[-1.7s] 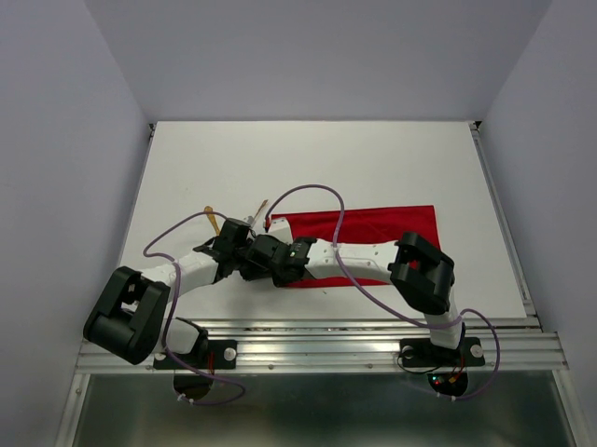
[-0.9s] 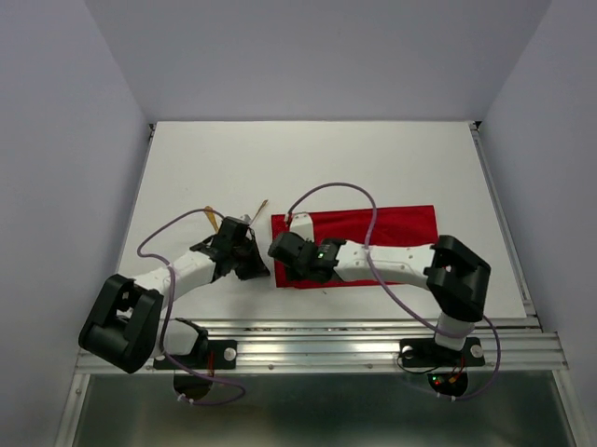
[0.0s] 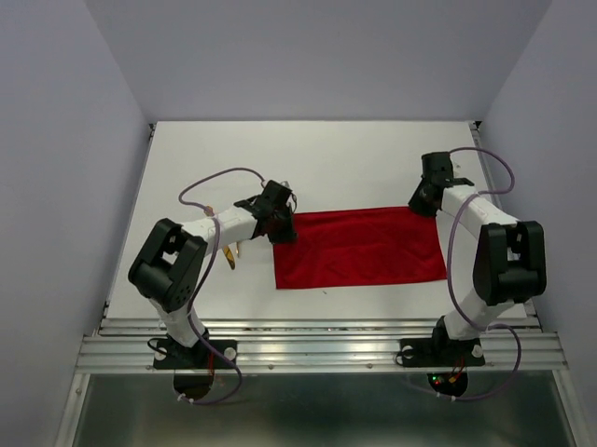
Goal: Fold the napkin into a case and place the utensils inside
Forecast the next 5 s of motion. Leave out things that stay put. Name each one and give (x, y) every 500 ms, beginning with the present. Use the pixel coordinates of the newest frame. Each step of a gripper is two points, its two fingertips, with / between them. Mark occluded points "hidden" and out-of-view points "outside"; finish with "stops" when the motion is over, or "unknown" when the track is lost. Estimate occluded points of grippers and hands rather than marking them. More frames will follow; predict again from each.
red cloth napkin: (357, 248) (359, 243) (359, 240) (359, 240) (324, 240) (319, 242) stops
thin metal fork: (249, 228) (249, 228) (249, 228) (249, 228) (241, 226) (235, 225) (230, 224) (230, 224) hidden hidden hidden
robot's left gripper: (295, 240)/(295, 240) (292, 221)/(292, 221) (291, 214)/(291, 214) (281, 198)/(281, 198) (280, 213)/(280, 213) (305, 237)/(305, 237) (300, 235)/(300, 235) (306, 212)/(306, 212) stops
robot's right gripper: (416, 210)/(417, 211) (420, 199)/(421, 200) (432, 199)/(436, 202) (424, 241)/(429, 244) (379, 251)/(385, 254) (389, 256)/(402, 264) (391, 270)/(402, 276) (340, 221)/(340, 221) (322, 214)/(322, 214) (327, 210)/(327, 210) (378, 211)/(378, 211)

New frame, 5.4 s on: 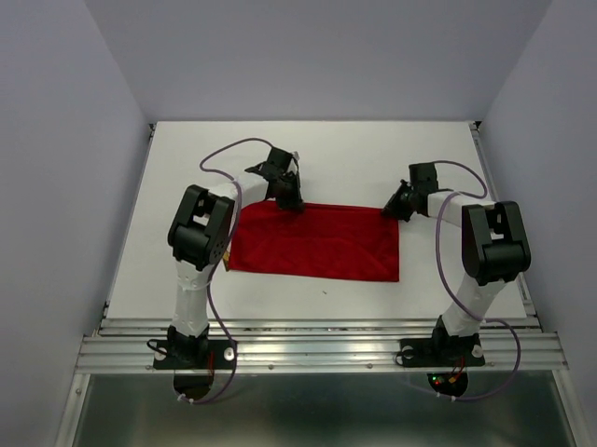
red cloth napkin: (315, 241) (316, 240) (316, 240) (321, 242) (329, 244) (331, 245) stops
robot's left gripper: (303, 208)/(303, 208) (268, 199)/(268, 199) (255, 199)/(255, 199) (258, 203)/(258, 203) (254, 205)/(254, 205) (252, 206)/(252, 206) (246, 188)/(246, 188) (243, 222)/(243, 222) (244, 222)/(244, 222) (242, 224)/(242, 224) (242, 226)/(242, 226)
robot's right gripper: (384, 212)/(384, 212) (389, 212)/(389, 212) (391, 211)/(391, 211) (400, 210)/(400, 210) (408, 211)/(408, 211) (409, 211)/(409, 211) (414, 199)/(414, 199) (413, 234)/(422, 240) (405, 245)/(417, 252) (411, 245)/(411, 245) (420, 241)/(420, 241)

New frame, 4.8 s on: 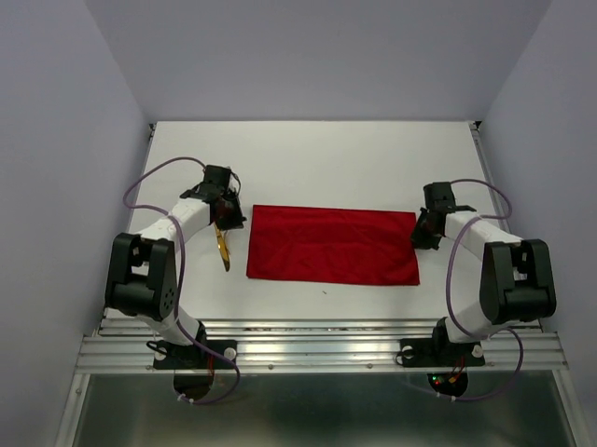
red cloth napkin: (334, 246) (336, 245) (328, 243) (319, 245) (310, 246) (306, 246) (304, 246) (304, 247) (300, 247) stops
robot's left gripper: (242, 225)/(242, 225) (247, 230)/(247, 230) (257, 230)/(257, 230) (264, 230)/(264, 230) (266, 231)/(266, 231) (267, 231)/(267, 231) (267, 232)/(267, 232) (265, 236)/(265, 236) (263, 236)/(263, 236) (252, 233)/(252, 233) (259, 241)/(259, 241)
robot's right gripper: (416, 245)/(416, 245) (416, 238)/(416, 238) (382, 227)/(382, 227) (340, 227)/(340, 227) (299, 229)/(299, 229) (279, 229)/(279, 229) (271, 232)/(271, 232) (268, 232)/(268, 232) (264, 233)/(264, 233) stops

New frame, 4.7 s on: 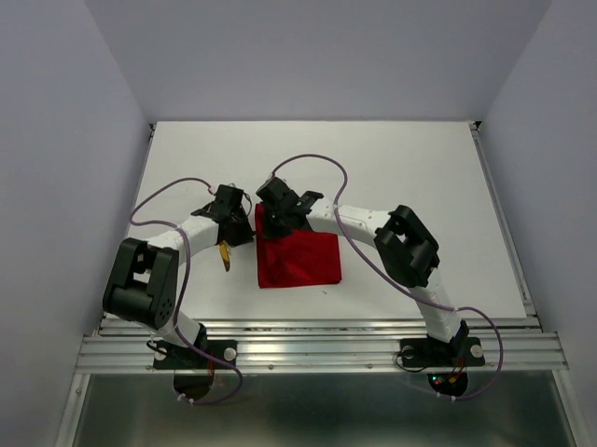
robot's left gripper: (251, 239)/(251, 239) (262, 240)/(262, 240) (258, 239)/(258, 239) (249, 240)/(249, 240) (272, 236)/(272, 236) (272, 236)/(272, 236) (263, 236)/(263, 236) (263, 236)/(263, 236) (257, 232)/(257, 232) (254, 229)/(254, 229) (250, 260)/(264, 253)
robot's right gripper: (265, 236)/(265, 236) (264, 236)/(264, 236) (263, 235)/(263, 235) (266, 236)/(266, 236) (271, 233)/(271, 233) (273, 234)/(273, 234) (272, 236)/(272, 236) (266, 236)/(266, 236) (299, 231)/(310, 233) (342, 239)/(355, 244) (345, 240)/(362, 246)

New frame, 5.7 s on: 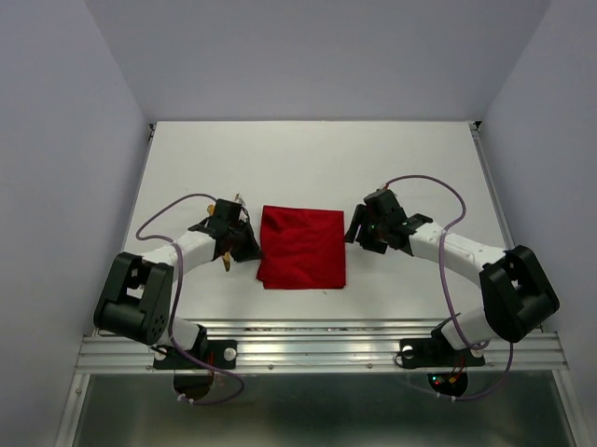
red cloth napkin: (302, 248) (296, 246) (294, 255) (303, 249) (312, 242) (315, 243) (317, 244) (315, 253) stops
robot's left gripper: (263, 255)/(263, 255) (261, 242)/(261, 242) (256, 269)/(256, 269) (256, 269)/(256, 269) (273, 248)/(273, 248) (288, 236)/(288, 236) (290, 237)/(290, 237) (280, 266)/(280, 266) (268, 264)/(279, 261) (284, 218)/(284, 218) (279, 218)/(279, 218)
robot's right gripper: (346, 238)/(363, 245) (346, 238)/(363, 245) (337, 245)/(356, 251) (331, 250)/(332, 250) (349, 239)/(349, 239) (357, 244)/(369, 252) (358, 243)/(373, 252) (359, 242)/(375, 252) (355, 242)/(372, 252) (345, 216)/(345, 216) (344, 219)/(344, 219)

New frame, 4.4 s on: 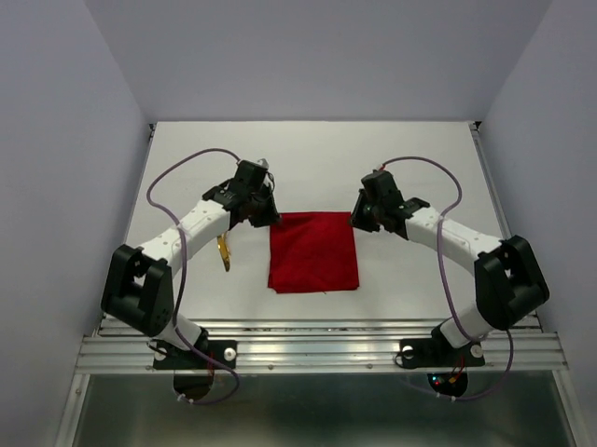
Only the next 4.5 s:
robot's left gripper: (280, 221)/(280, 221) (280, 218)/(280, 218) (278, 220)/(278, 220) (276, 209)/(276, 209) (282, 264)/(282, 264) (281, 256)/(281, 256) (278, 251)/(278, 251) (278, 252)/(278, 252) (279, 236)/(279, 236) (277, 218)/(277, 218)
robot's right gripper: (349, 221)/(351, 222) (344, 219)/(344, 219) (346, 219)/(346, 219) (345, 236)/(345, 236) (352, 272)/(352, 272) (348, 264)/(348, 264) (349, 285)/(349, 285) (349, 283)/(349, 283) (355, 254)/(355, 254) (357, 209)/(357, 209)

